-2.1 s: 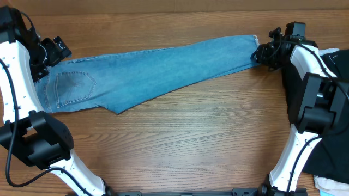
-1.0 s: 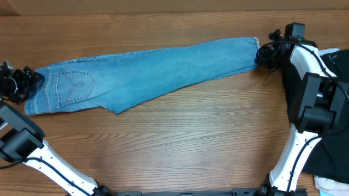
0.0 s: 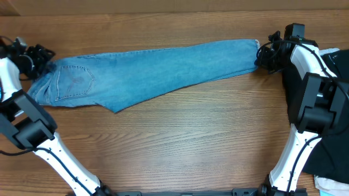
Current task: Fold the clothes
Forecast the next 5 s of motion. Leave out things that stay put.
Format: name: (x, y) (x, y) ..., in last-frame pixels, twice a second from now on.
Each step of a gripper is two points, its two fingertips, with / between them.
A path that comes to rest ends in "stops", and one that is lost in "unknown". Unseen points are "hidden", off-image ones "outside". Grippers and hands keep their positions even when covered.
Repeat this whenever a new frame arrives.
robot's left gripper: (46, 65)/(55, 53) (43, 72)/(49, 61) (33, 68)/(33, 67) (35, 73)/(36, 73) (35, 72)/(35, 72) (35, 72)/(35, 72) (18, 79)/(38, 69) (51, 68)/(53, 66) (66, 73)/(66, 73) (133, 49)/(133, 49) (140, 61)/(140, 61)
robot's right gripper: (256, 64)/(256, 64) (256, 64)/(256, 64) (256, 64)/(256, 64) (257, 64)/(257, 64) (260, 66)/(260, 66) (261, 67)/(261, 67) (278, 66)/(287, 69) (253, 52)/(255, 53) (236, 64)/(237, 64) (167, 63)/(168, 63) (162, 80)/(163, 80)

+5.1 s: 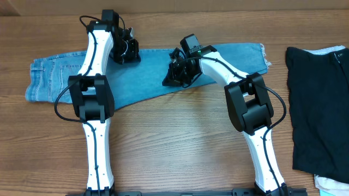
blue jeans: (137, 73) (137, 73) (137, 73) (137, 73) (138, 72) (127, 72) (113, 74) (110, 75) stops
robot's left gripper: (140, 60)/(140, 60) (131, 38)/(134, 37) (79, 51)/(102, 41) stops
robot's right gripper: (164, 85)/(164, 85) (165, 80)/(167, 81) (267, 58)/(279, 65) (257, 63)/(266, 70) (255, 67)/(255, 68) (225, 38)/(225, 38) (158, 74)/(158, 74) (142, 69)/(142, 69) (134, 72)/(134, 72) (124, 76)/(125, 75) (167, 60)/(182, 61)

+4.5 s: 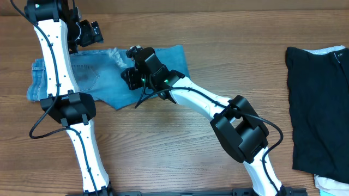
blue jeans: (108, 75) (108, 75) (108, 75) (108, 75) (108, 75) (108, 75) (108, 75) (108, 75) (108, 75) (113, 74) (161, 67)
robot's left gripper: (78, 51)/(102, 41) (78, 51)/(102, 41) (85, 50)/(107, 39) (96, 62)/(123, 53) (100, 76)/(122, 68) (112, 78)/(120, 75) (106, 65)/(116, 63) (71, 54)/(96, 43) (33, 66)/(56, 49) stops
robot's right gripper: (122, 76)/(126, 75) (174, 60)/(189, 62) (213, 60)/(231, 65) (213, 61)/(231, 65) (213, 61)/(231, 65) (213, 61)/(231, 65) (213, 61)/(231, 65) (213, 58)/(231, 62) (168, 77)/(189, 76) (182, 73)/(182, 73) (277, 59)/(278, 59)

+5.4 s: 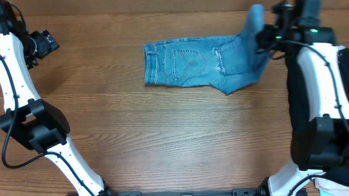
blue jeans: (212, 58) (201, 60) (190, 61) (184, 62) stops
robot's left gripper: (33, 66)/(56, 49) (33, 66)/(56, 49) (33, 66)/(56, 49) (34, 66)/(56, 49) (34, 66)/(56, 49) (34, 66)/(56, 49) (33, 66)/(56, 49) (33, 66)/(56, 49) (36, 54)/(57, 37) (183, 31)/(183, 31) (147, 46)/(147, 46)
robot's right gripper: (252, 38)/(252, 38) (183, 57)/(184, 57) (163, 64)/(163, 64) (161, 57)/(167, 57) (163, 70)/(163, 70) (148, 73)/(148, 73) (156, 41)/(156, 41) (145, 46)/(149, 47) outside/(237, 4) outside/(243, 4) outside/(243, 4)

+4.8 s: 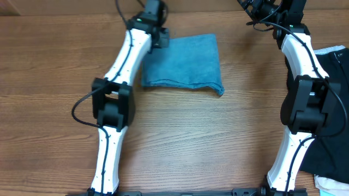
robot's left gripper: (160, 41)/(160, 41) (143, 42)/(143, 42) (158, 74)/(158, 74) (155, 71)/(155, 71) (224, 57)/(224, 57) (218, 92)/(218, 92) (212, 55)/(212, 55) (197, 44)/(199, 44) (153, 27)/(154, 27) (143, 36)/(145, 35) (130, 69)/(152, 64)

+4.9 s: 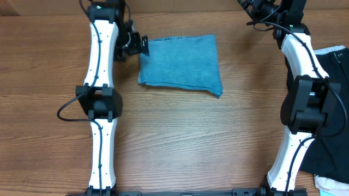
blue jeans: (182, 63) (182, 63) (178, 60) (146, 47) (61, 42) (61, 57) (61, 69) (59, 76) (58, 78) (57, 80) (54, 81)
robot's left gripper: (126, 60)/(149, 54) (136, 76)/(155, 71) (149, 74)/(151, 74) (119, 45)/(122, 44) (37, 47)/(38, 45) (31, 80)/(32, 78) (49, 105)/(53, 97) (53, 76)/(53, 75) (106, 48)/(106, 48) (101, 61)/(101, 61) (91, 60)/(91, 60)

